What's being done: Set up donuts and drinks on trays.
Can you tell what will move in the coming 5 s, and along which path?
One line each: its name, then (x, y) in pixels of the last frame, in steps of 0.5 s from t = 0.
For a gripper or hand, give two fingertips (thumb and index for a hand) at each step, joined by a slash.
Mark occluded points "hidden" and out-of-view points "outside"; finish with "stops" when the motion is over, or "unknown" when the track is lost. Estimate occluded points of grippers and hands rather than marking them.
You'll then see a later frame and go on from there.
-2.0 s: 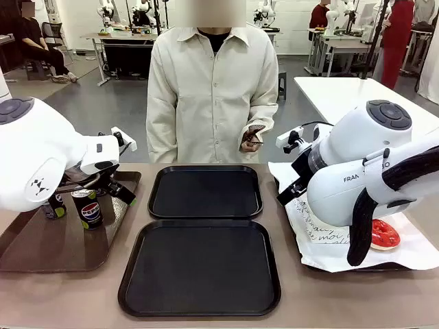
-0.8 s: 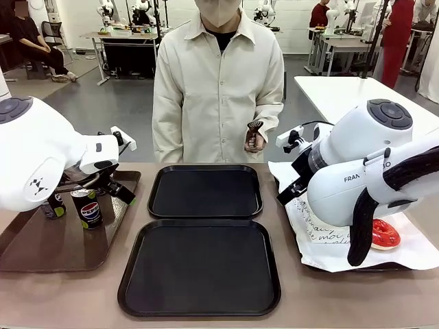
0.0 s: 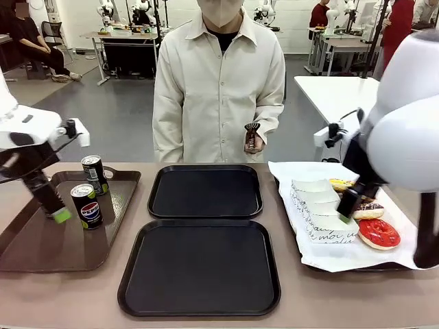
yellow iced donut: (344, 186) (344, 186) (344, 186) (344, 186) (344, 186) (344, 186) (344, 186) (344, 186) (344, 181) (345, 161) (330, 139)
metal tongs: (251, 136) (252, 135) (250, 135) (258, 134) (266, 133) (274, 132) (335, 134) (371, 143) (373, 154) (359, 148) (324, 143)
hand on the left: outside outside outside outside outside outside outside outside outside (224, 148)/(222, 153) (285, 165)/(279, 171)
hand on the right: (259, 141)/(249, 148) (259, 140)/(250, 148) (259, 140)/(249, 147) (266, 138)/(259, 147) (274, 137)/(269, 146) (282, 135)/(279, 146) (339, 130)/(343, 144) (371, 136)/(381, 150) (373, 145)/(380, 159) (365, 140)/(368, 149) (323, 142)/(319, 149)
robot's left gripper: (64, 218)/(51, 197) (59, 212)/(43, 197) (59, 167)/(44, 181) (16, 151)/(9, 176) outside outside outside outside outside outside outside
robot's right gripper: (369, 199)/(345, 220) (384, 200)/(359, 224) (415, 212)/(392, 201) outside outside outside outside stops

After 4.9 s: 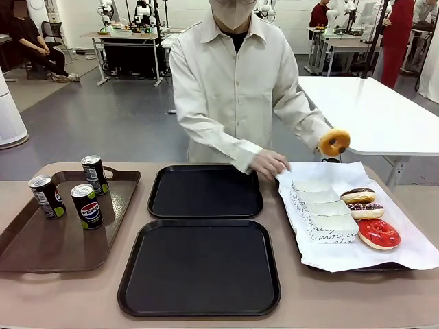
yellow iced donut: (334, 143) (313, 125) (240, 129) (216, 150) (224, 187) (236, 233) (245, 274) stops
white paper box with script: (314, 191) (281, 162) (222, 162) (212, 166) (226, 199) (239, 244) (247, 280) stops
black Pepsi can: (87, 206) (87, 206) (87, 206) (87, 206) (87, 206) (87, 206) (87, 206) (87, 206) (89, 206) (82, 190) (78, 182)
metal tongs: (327, 145) (310, 135) (259, 135) (244, 145) (253, 136) (259, 129) (261, 126) (248, 132) (239, 130) (249, 129) (281, 136)
hand on the left: (289, 168)/(283, 172) (265, 154)/(267, 167) (209, 147)/(211, 160) (199, 148)/(201, 161) (209, 181)/(210, 195) (220, 220)/(217, 236) (227, 233)/(219, 247) (180, 142)/(176, 149) outside outside outside
hand on the right: (325, 143)/(322, 150) (313, 139)/(309, 147) (271, 135)/(270, 146) (256, 138)/(257, 149) (261, 140)/(254, 149) (265, 138)/(255, 146) (266, 135)/(256, 145) (254, 142)/(244, 153) (245, 141)/(235, 151) (257, 140)/(248, 150) (288, 142)/(284, 153)
robot's left gripper: outside (18, 131)/outside (85, 165)/(50, 170) (96, 182)/(62, 185) (96, 179)/(61, 182) (100, 189)/(66, 188) (102, 195)/(68, 193) (96, 199)/(70, 199) (97, 200)/(80, 201) (97, 198)/(76, 199) (79, 162)/(54, 164)

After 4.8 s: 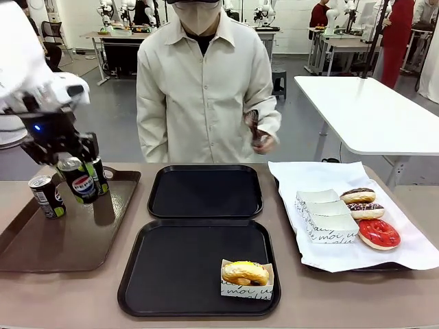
chocolate iced donut: (357, 197) (357, 197) (357, 197) (354, 184) (345, 165) (332, 142) (299, 130) (254, 125) (215, 126) (214, 153) (229, 179)
white paper box with script: (320, 203) (320, 203) (320, 203) (320, 203) (318, 203) (315, 202) (285, 190) (237, 169) (200, 153) (211, 164) (228, 187)
black Pepsi can: (78, 180) (78, 184) (77, 188) (130, 226) (155, 242) (160, 245) stops
metal tongs: (256, 129) (319, 147) (383, 164) (376, 161) (358, 154) (330, 144) (301, 137) (269, 131) (243, 129) (254, 130) (277, 119)
hand on the left: outside outside outside (195, 157)/(191, 162) (226, 167)/(225, 175) (278, 183)/(280, 196) (271, 177)/(274, 191) (225, 157)/(227, 169) (189, 140)/(190, 151) (198, 151)/(201, 162) (213, 173)/(216, 183)
hand on the right: (264, 139)/(256, 149) (324, 146)/(327, 159) (384, 153)/(397, 169) (383, 147)/(392, 163) (364, 144)/(367, 158) (332, 143)/(328, 152) (304, 138)/(299, 146) (279, 131)/(275, 141) (256, 126)/(253, 137) (261, 127)/(257, 138) (284, 125)/(277, 135)
robot's left gripper: (91, 175)/(68, 177) (67, 163)/(40, 165) (88, 180)/(63, 179) (150, 236)/(127, 229) (177, 238)/(156, 231) (180, 242)/(152, 233) (179, 236)/(145, 225) (151, 219)/(114, 207) (135, 218)/(96, 207) (137, 219)/(99, 207) (89, 169)/(49, 171)

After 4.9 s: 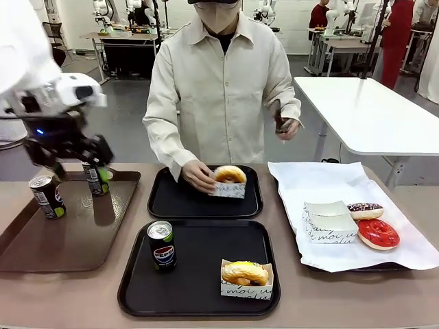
chocolate iced donut: (228, 178) (234, 183) (239, 189) stops
dark donut with white sprinkles: (365, 211) (365, 211) (365, 211) (365, 211) (365, 211) (365, 211) (365, 211) (356, 195) (346, 175) (335, 156) (322, 133)
white paper box with script: (227, 186) (232, 191) (237, 196) stops
black Pepsi can: (47, 197) (47, 197) (47, 197) (47, 197) (47, 197) (47, 197) (47, 197) (47, 197) (47, 197) (47, 197) (32, 196)
metal tongs: (279, 118) (270, 122) (262, 126) (248, 127) (247, 128) (278, 139) (360, 163) (362, 164) (344, 158) (327, 153) (313, 138)
hand on the left: (213, 173)/(216, 183) outside outside outside outside outside outside outside outside (213, 134)/(208, 140) (289, 175)/(285, 184)
hand on the right: (286, 124)/(279, 134) (278, 129)/(270, 139) (269, 133)/(262, 143) (257, 135)/(250, 145) (257, 136)/(251, 145) (287, 141)/(286, 151) (360, 155)/(372, 167) (360, 155)/(369, 167) (342, 152)/(344, 162) (324, 149)/(319, 157) (312, 140)/(306, 147)
robot's left gripper: (106, 180)/(67, 179) (40, 151)/outside (41, 151)/outside (48, 164)/(7, 166) (54, 176)/(20, 174) (53, 182)/(20, 184) (59, 184)/(27, 186) (58, 191)/(25, 192) (56, 194)/(38, 195) (51, 195)/(42, 195) (42, 192)/(18, 194)

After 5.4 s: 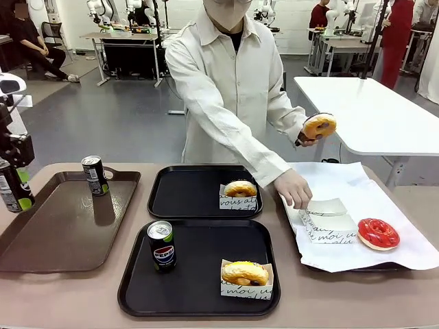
dark donut with white sprinkles: (319, 126) (298, 119) (237, 119) (205, 138) (215, 159) (239, 209) (240, 228) (240, 232) stops
white paper box with script: (323, 212) (254, 150) (205, 151) (204, 151) (214, 170) (236, 223) (238, 236) stops
black Pepsi can: (13, 186) (13, 186) (39, 186) (93, 184) (113, 188) (61, 202) (48, 203) (79, 190) (127, 182) (169, 177) (173, 182)
metal tongs: (310, 133) (294, 130) (258, 125) (238, 129) (249, 122) (266, 120) (268, 123) (256, 124) (255, 124) (272, 132) (339, 170)
hand on the left: (311, 196)/(306, 207) (239, 137)/(242, 151) (193, 138)/(196, 150) (191, 140)/(194, 150) (198, 158)/(202, 168) (216, 198)/(219, 211) (204, 183)/(201, 192) outside outside outside outside
hand on the right: (309, 136)/(303, 144) (299, 136)/(291, 143) (265, 127)/(261, 137) (246, 127)/(244, 136) (261, 130)/(257, 139) (276, 130)/(267, 139) (276, 131)/(267, 140) (264, 132)/(255, 140) (263, 133)/(254, 141) (278, 136)/(270, 144) (335, 154)/(328, 164)
robot's left gripper: (24, 181)/outside (23, 181)/outside (46, 180)/(21, 180) (105, 180)/(84, 178) (136, 183)/(117, 181) (65, 202)/(45, 198) (55, 201)/(34, 197) (76, 193)/(56, 189) (149, 172)/(133, 169) (178, 176)/(162, 172) (181, 182)/(166, 177)

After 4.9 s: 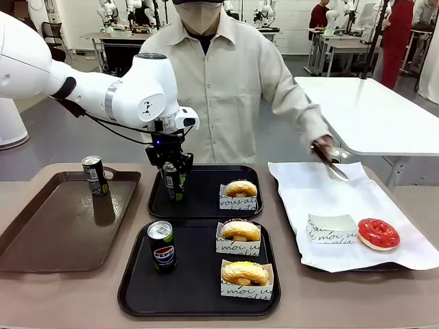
red iced donut: (379, 234) (379, 234) (375, 223) (357, 175) (335, 152) (314, 128) (307, 118) (286, 121) (256, 131) (225, 142) (227, 159)
white paper box with script: (333, 229) (333, 229) (333, 229) (333, 229) (333, 229) (333, 229) (295, 171) (267, 149) (244, 151) (221, 153) (226, 167)
metal tongs: (329, 161) (369, 198) (367, 201) (346, 167) (326, 149) (305, 130) (299, 125) (287, 123) (270, 123) (254, 123) (271, 122)
hand on the left: outside outside outside (205, 161)/(202, 167) (267, 192)/(261, 199) (329, 223)/(321, 230) (283, 160)/(284, 171) (251, 136)/(256, 148) (229, 139)/(234, 150) (207, 142)/(211, 152) (213, 157)/(217, 166)
hand on the right: (326, 146)/(320, 157) (362, 179)/(353, 187) (361, 185)/(353, 189) (339, 161)/(332, 166) (319, 145)/(311, 152) (298, 130)/(291, 138) (294, 127)/(288, 135) (286, 125)/(280, 133) (274, 125)/(270, 134) (263, 125)/(259, 135) (272, 127)/(265, 137)
robot's left gripper: (182, 181)/(166, 177) (181, 180)/(162, 174) (182, 171)/(156, 163) (177, 169)/(150, 162) (174, 170)/(146, 163) (175, 170)/(147, 163) (159, 170)/(129, 166) (93, 176)/(59, 175) (94, 177)/(61, 176) (80, 161)/(54, 173) (36, 136)/(34, 165)

